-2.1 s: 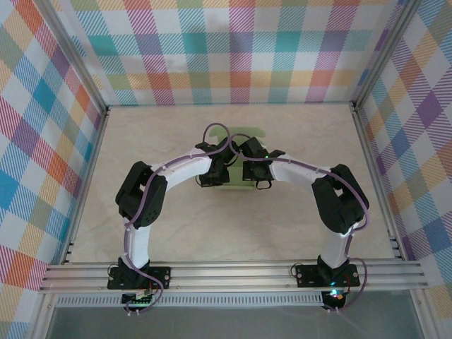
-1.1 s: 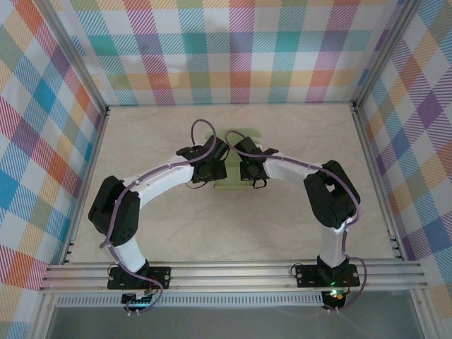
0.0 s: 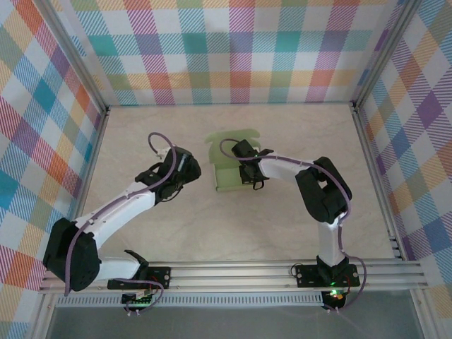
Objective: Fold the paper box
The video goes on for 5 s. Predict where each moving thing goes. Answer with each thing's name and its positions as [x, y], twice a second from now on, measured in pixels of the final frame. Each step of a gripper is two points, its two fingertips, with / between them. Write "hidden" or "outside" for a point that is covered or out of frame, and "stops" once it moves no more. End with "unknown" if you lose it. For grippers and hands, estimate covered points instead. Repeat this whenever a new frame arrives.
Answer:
green paper box: [234, 160] [239, 155] [245, 157] [246, 157] [247, 158] stops
robot's left gripper: [175, 174]/[193, 166] [170, 178]/[187, 171] [174, 181]/[190, 174] [175, 182]/[192, 175] [176, 183]/[192, 176] [201, 180]/[215, 175] [220, 180]/[228, 177] stops
robot's right gripper: [253, 176]/[254, 176] [259, 172]/[260, 172] [259, 169]/[266, 168] [260, 167]/[266, 166] [262, 172]/[269, 172] [267, 167]/[273, 169] [266, 170]/[270, 171] [265, 171]/[269, 173] [271, 168]/[274, 171] stops

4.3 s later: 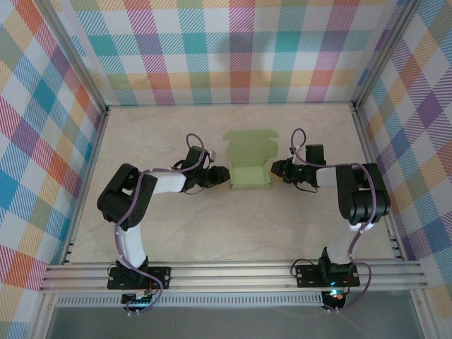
green paper box: [251, 158] [251, 158] [249, 157] [253, 157] [252, 159] [251, 161] [254, 158] [258, 155] [262, 152] [261, 155] [259, 158]
robot's right gripper: [269, 170]/[272, 172] [268, 170]/[271, 172] [266, 170]/[270, 171] [266, 175]/[269, 176] [266, 169]/[272, 171] [270, 165]/[275, 168] [268, 171]/[273, 174] [271, 174]/[274, 176] [277, 172]/[277, 172] [277, 173]/[277, 173] [275, 174]/[281, 173]

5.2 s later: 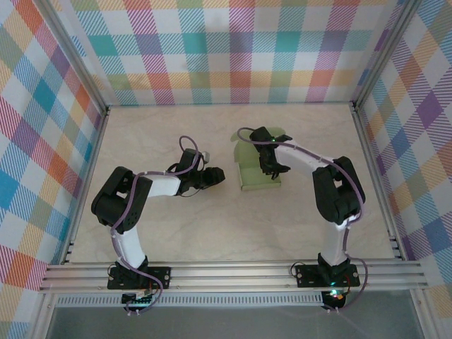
robot's left gripper: [216, 180]/[223, 177] [214, 174]/[224, 171] [214, 133]/[234, 136] [213, 142]/[232, 148] [214, 144]/[232, 149] [214, 144]/[232, 150] [214, 144]/[232, 149] [209, 169]/[227, 167] [224, 179]/[233, 176] stops
robot's right gripper: [274, 169]/[282, 168] [274, 161]/[286, 161] [280, 135]/[292, 132] [275, 136]/[278, 134] [276, 141]/[280, 138] [277, 142]/[277, 142] [274, 146]/[277, 145] [276, 159]/[289, 162] [265, 177]/[275, 183] [267, 176]/[275, 181] [270, 176]/[276, 182]

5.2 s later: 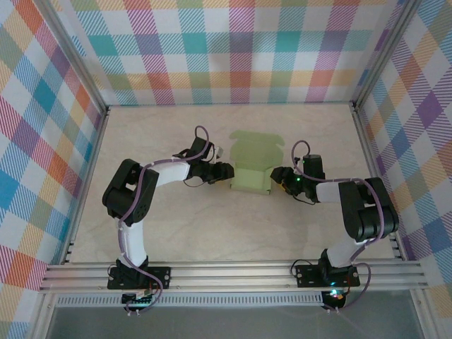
robot's right gripper: [270, 176]/[276, 182] [269, 177]/[274, 181] [268, 179]/[272, 181] [270, 182]/[273, 183] [273, 183]/[274, 184] [275, 184]/[279, 184] [271, 181]/[280, 181] [270, 183]/[273, 183] [269, 183]/[270, 183] stops

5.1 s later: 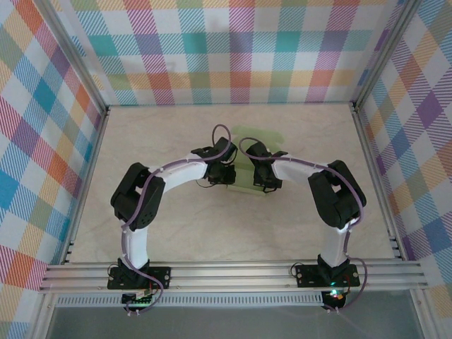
green paper box: [252, 160] [249, 159] [247, 159] [246, 159] [245, 160] [244, 160] stops
robot's left gripper: [228, 180]/[231, 180] [225, 179]/[225, 179] [218, 179]/[224, 179] [218, 176]/[225, 175] [217, 174]/[226, 173] [219, 172]/[224, 171] [219, 175]/[223, 175] [219, 177]/[219, 177] [215, 177]/[216, 177] [211, 174]/[219, 174] [209, 174]/[220, 173]
robot's right gripper: [266, 182]/[267, 182] [262, 181]/[263, 181] [261, 181]/[262, 182] [260, 181]/[261, 182] [259, 182]/[260, 182] [259, 182]/[260, 182] [258, 181]/[259, 182] [257, 181]/[258, 181] [254, 180]/[255, 181] [256, 181]/[257, 182] [256, 182]/[264, 184]

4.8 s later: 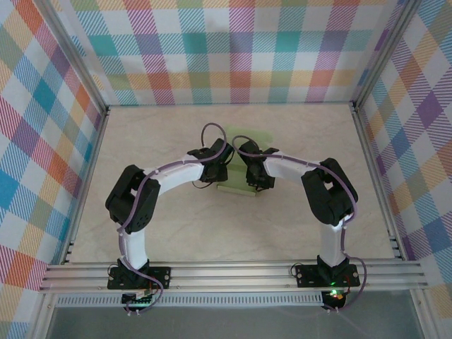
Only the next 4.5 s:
robot's left gripper: [210, 175]/[220, 174] [208, 174]/[220, 172] [205, 165]/[218, 161] [212, 173]/[220, 171] [208, 178]/[216, 175] [197, 176]/[205, 173] [196, 176]/[206, 172] [193, 167]/[208, 163] [208, 135]/[226, 138] [207, 138]/[224, 142]
robot's right gripper: [257, 182]/[263, 183] [253, 179]/[266, 181] [252, 168]/[266, 170] [258, 178]/[263, 179] [262, 178]/[263, 178] [263, 177]/[264, 177] [262, 180]/[270, 179] [261, 163]/[278, 162] [265, 140]/[279, 135] [264, 140]/[270, 136]

